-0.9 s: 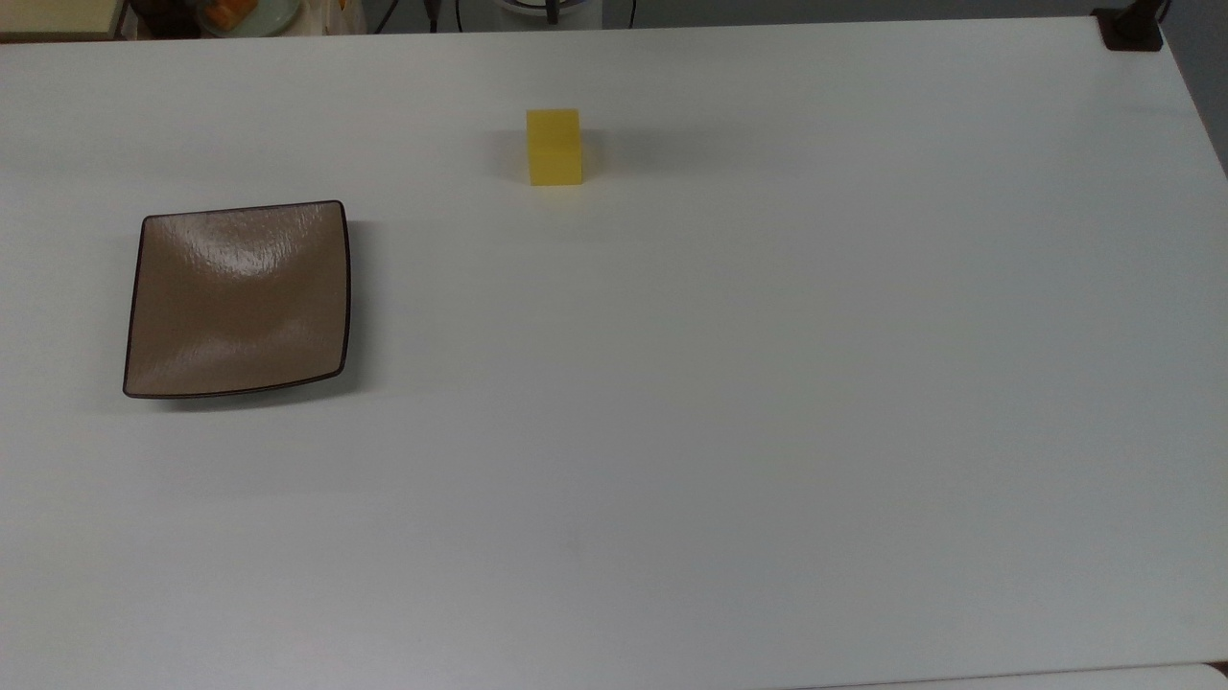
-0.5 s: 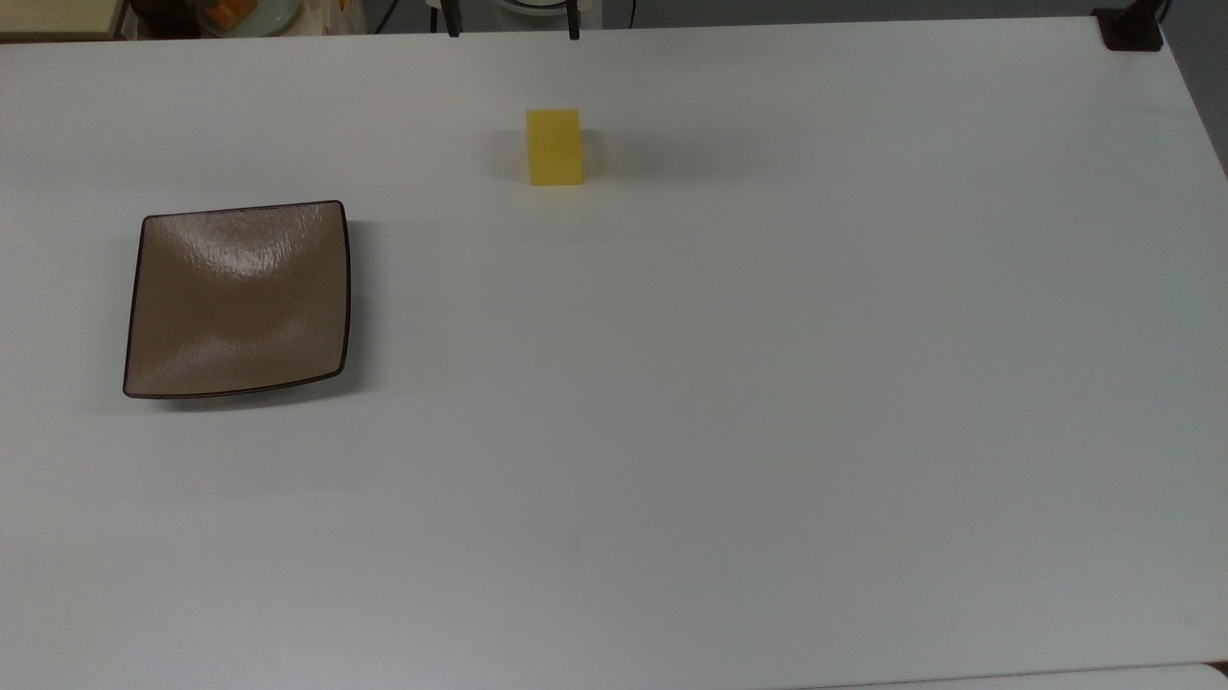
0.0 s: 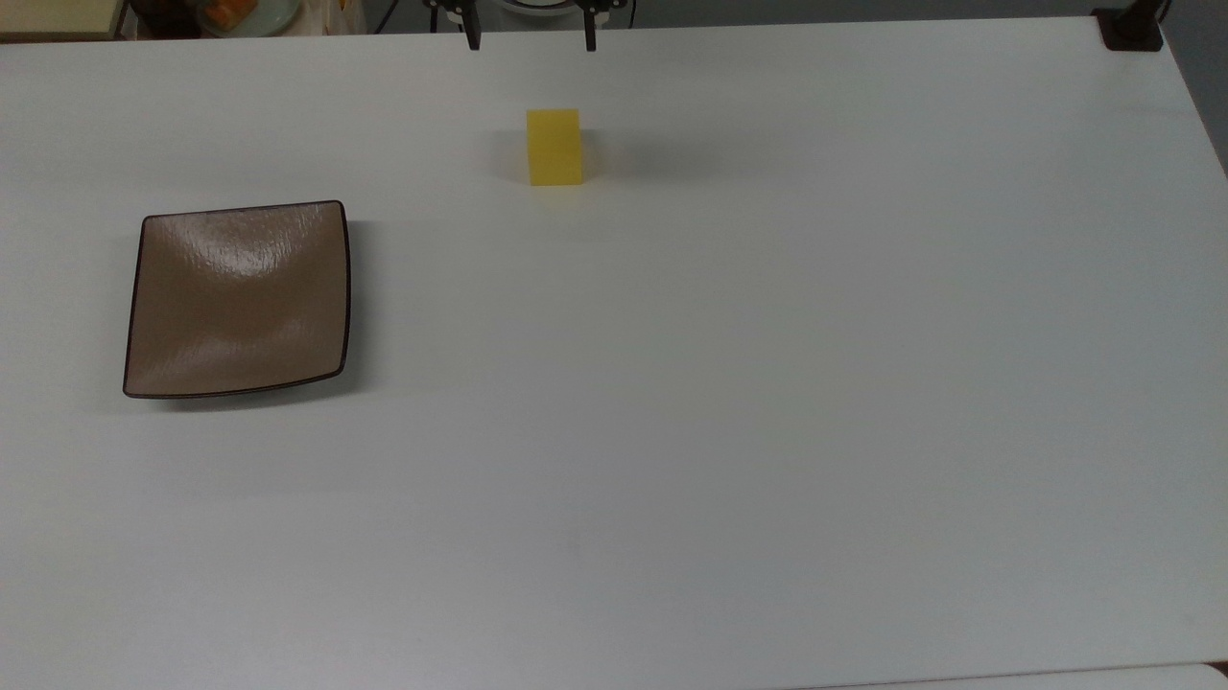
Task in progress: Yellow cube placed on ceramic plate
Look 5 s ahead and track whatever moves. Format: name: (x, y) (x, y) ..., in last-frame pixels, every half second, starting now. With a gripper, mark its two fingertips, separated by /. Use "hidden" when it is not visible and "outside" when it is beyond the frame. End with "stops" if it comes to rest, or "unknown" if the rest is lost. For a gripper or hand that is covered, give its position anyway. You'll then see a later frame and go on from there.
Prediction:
gripper: (478, 41)/(583, 40) (503, 48)/(599, 39) (520, 46)/(609, 35) (526, 101)/(608, 92) (526, 125)/(604, 116) (521, 129)/(597, 122) (510, 132)/(586, 125) (510, 141)/(584, 134) (516, 147)/(578, 141) (524, 150)/(570, 146) (515, 145)/(564, 142)

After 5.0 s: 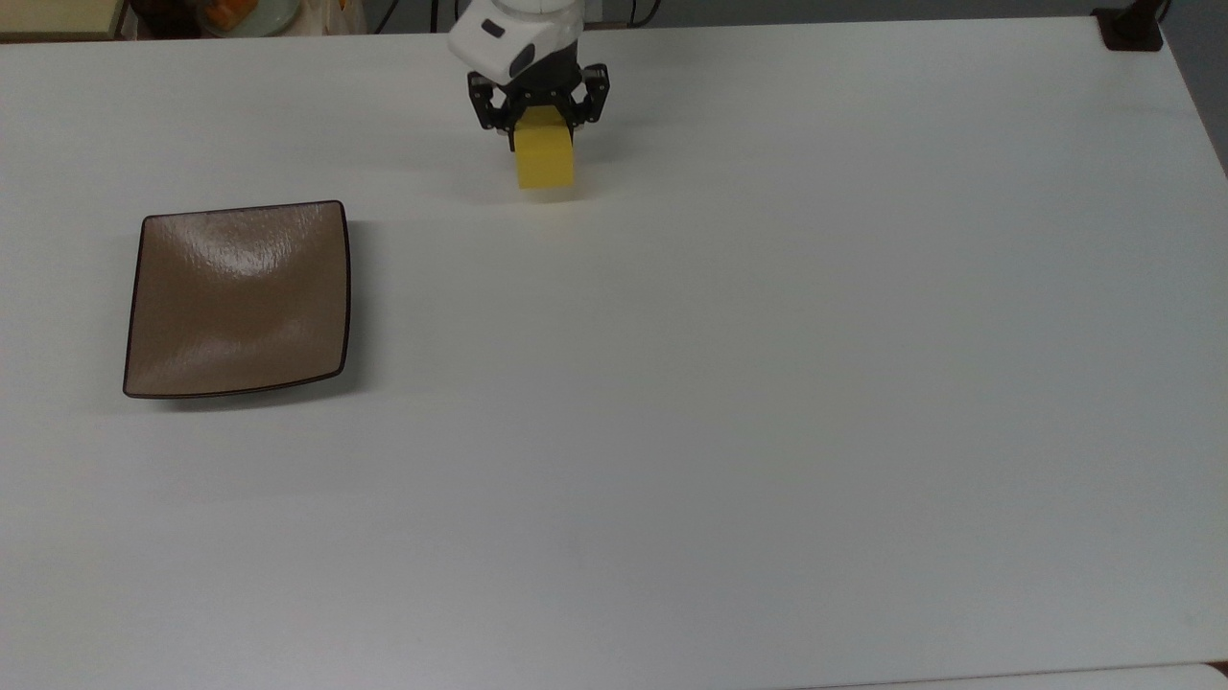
yellow cube: (543, 148) (503, 87) (408, 71) (313, 102) (233, 189) (220, 251) (234, 286) (240, 296) stops
gripper: (517, 147)/(566, 144) (481, 81)/(539, 78) (411, 47)/(473, 42) (269, 95)/(333, 91) (206, 189)/(271, 177) (185, 255)/(249, 243) (206, 288)/(265, 277) (210, 298)/(266, 289) (197, 296)/(278, 283) (176, 254)/(271, 259) (236, 68)/(345, 67)

